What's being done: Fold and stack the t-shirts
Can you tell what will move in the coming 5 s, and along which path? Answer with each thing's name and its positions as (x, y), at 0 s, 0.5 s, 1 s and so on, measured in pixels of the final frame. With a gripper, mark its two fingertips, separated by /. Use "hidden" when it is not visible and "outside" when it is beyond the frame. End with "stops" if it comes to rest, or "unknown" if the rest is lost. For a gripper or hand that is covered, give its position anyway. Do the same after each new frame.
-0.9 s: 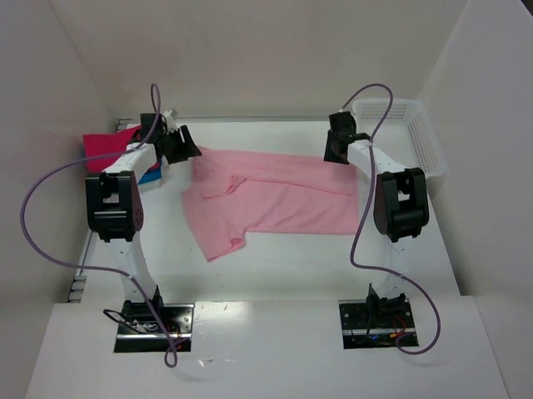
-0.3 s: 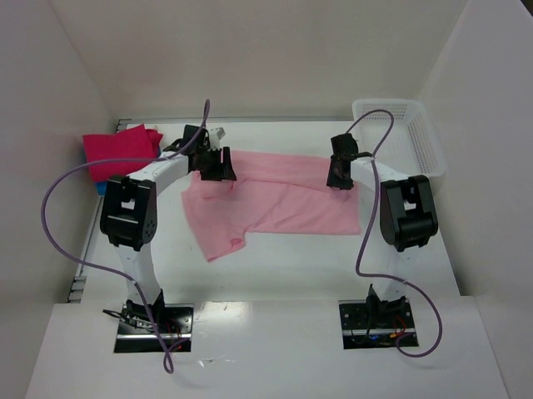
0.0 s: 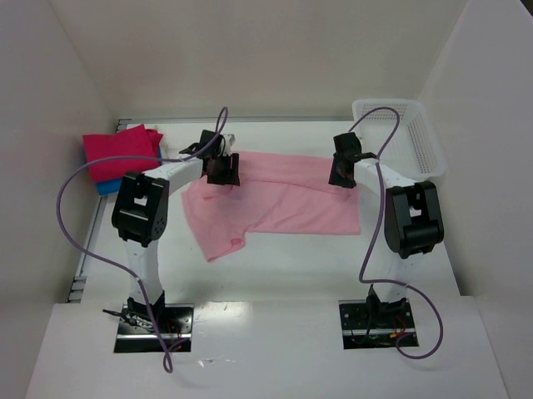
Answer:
robot's left gripper: (224, 183)/(238, 184) (238, 184)/(238, 184) (233, 199)/(243, 200) (232, 178)/(246, 179) (245, 184)/(253, 185) (247, 190)/(247, 190) (235, 190)/(246, 193) (193, 161)/(211, 160) (200, 172)/(208, 171) (197, 162)/(200, 161) (201, 165)/(201, 165)
robot's right gripper: (335, 184)/(342, 185) (335, 184)/(343, 185) (335, 184)/(343, 185) (335, 184)/(343, 185) (335, 184)/(343, 185) (335, 184)/(343, 185) (335, 185)/(343, 187) (311, 172)/(335, 175) (287, 180)/(307, 180) (275, 181)/(292, 181) (274, 177)/(291, 175)

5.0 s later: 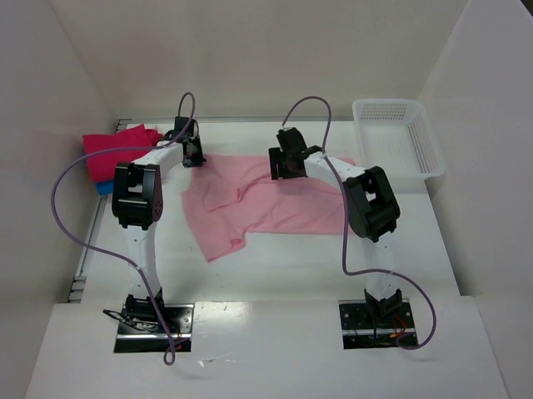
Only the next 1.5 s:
robot's right gripper: (274, 177)/(291, 175) (263, 183)/(284, 178) (260, 181)/(280, 174) (270, 180)/(273, 179)

